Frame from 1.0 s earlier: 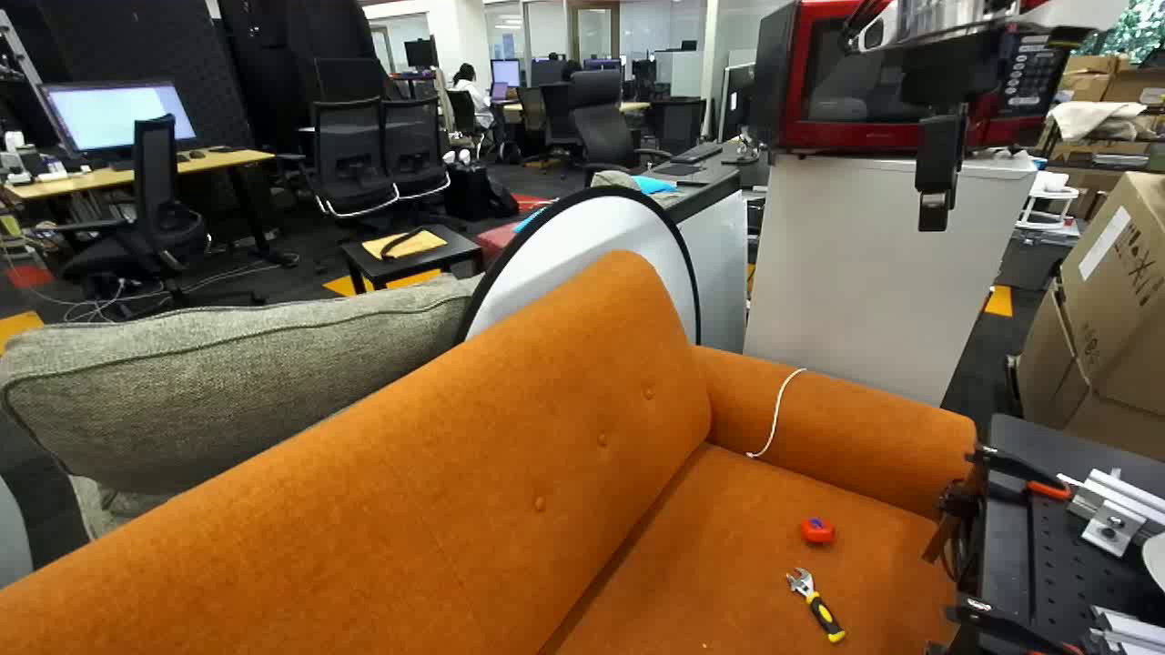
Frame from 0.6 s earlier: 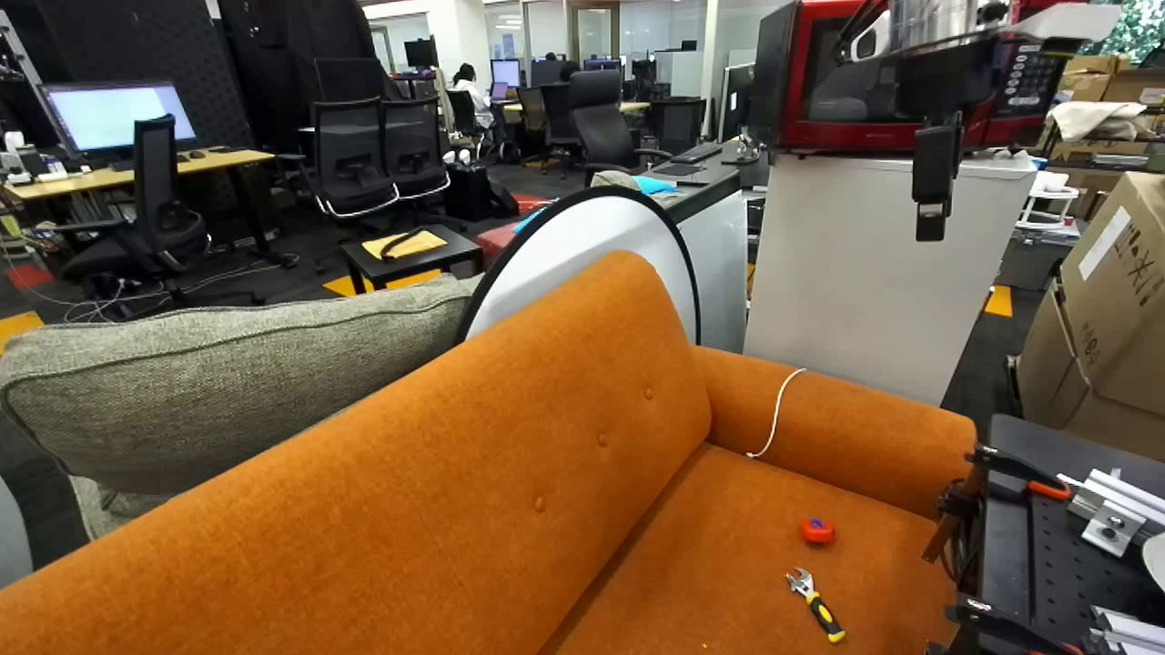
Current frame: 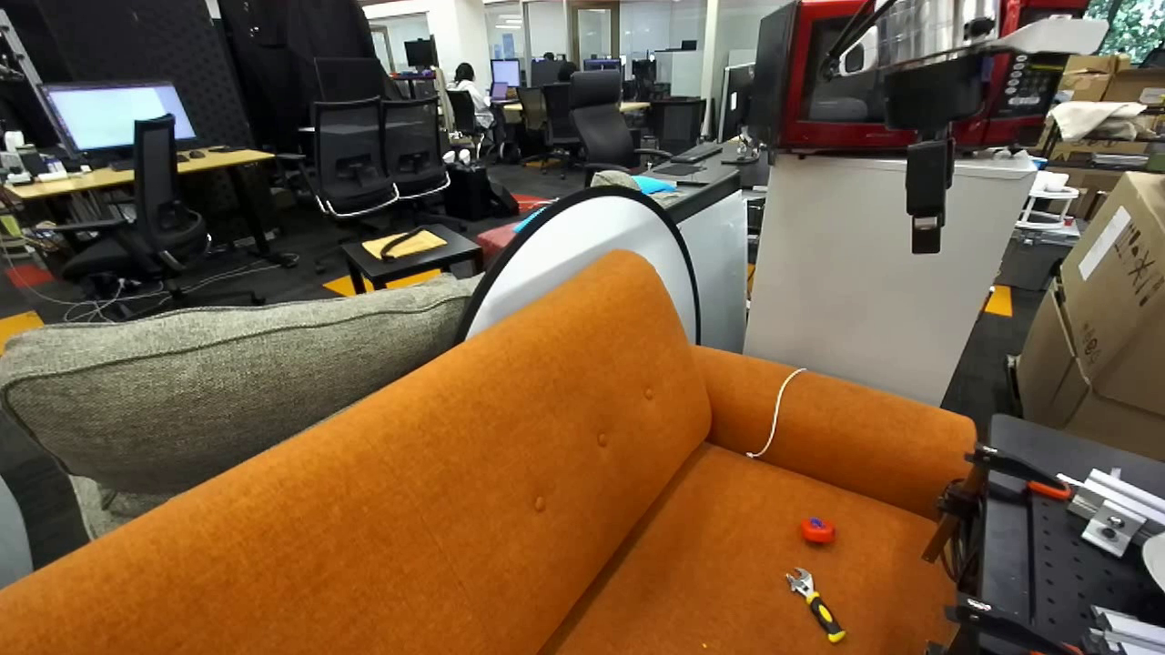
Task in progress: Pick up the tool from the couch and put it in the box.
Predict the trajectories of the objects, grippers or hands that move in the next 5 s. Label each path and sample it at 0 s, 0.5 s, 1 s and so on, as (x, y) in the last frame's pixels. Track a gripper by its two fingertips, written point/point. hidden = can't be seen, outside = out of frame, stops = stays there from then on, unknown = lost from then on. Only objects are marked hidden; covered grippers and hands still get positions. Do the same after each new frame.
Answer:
gripper: (927, 225)/(923, 249) (896, 266)/(886, 286) (831, 353)/(812, 382) (824, 351)/(804, 379) (805, 410)/(787, 434) (794, 481)/(771, 503) (788, 485)/(764, 506) (798, 508)/(771, 528) (808, 549)/(770, 562) (825, 582)/(777, 587) (830, 587)/(783, 592)

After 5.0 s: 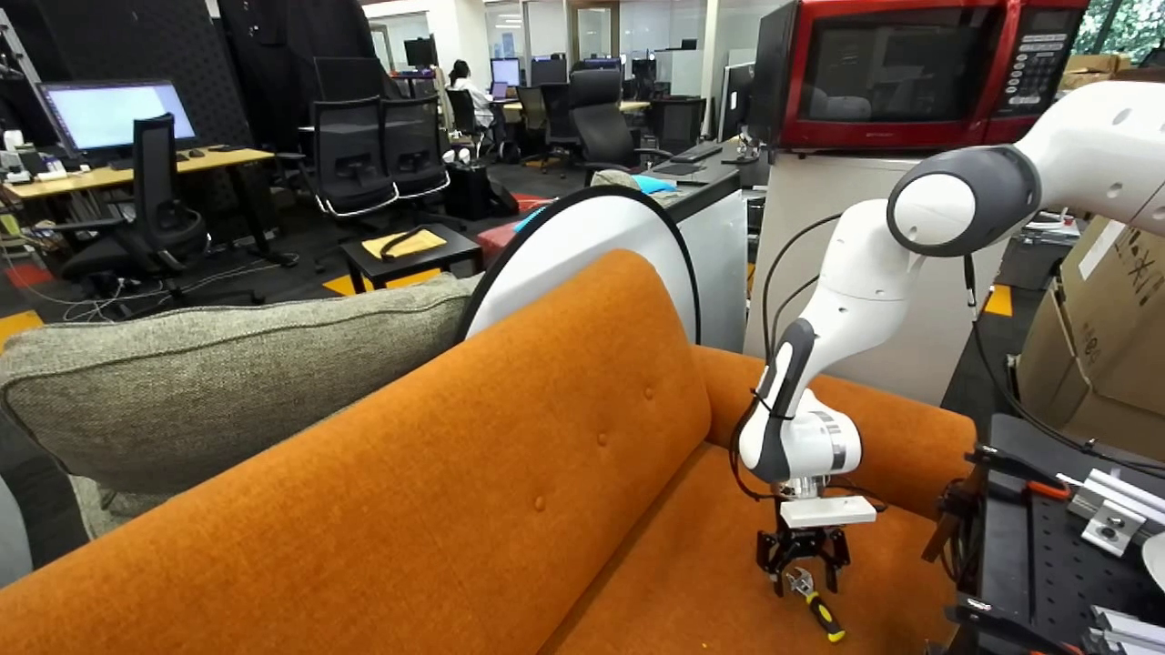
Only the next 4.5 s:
yellow and black adjustable wrench: (815, 606) (815, 606) (815, 606) (810, 598) (761, 564) hidden hidden hidden hidden hidden
gripper: (830, 587)/(783, 592) (839, 595)/(793, 603) (834, 600)/(802, 605) (818, 596)/(805, 598) (766, 562)/(754, 563) (713, 568)/(703, 571) outside outside outside (700, 618)/outside

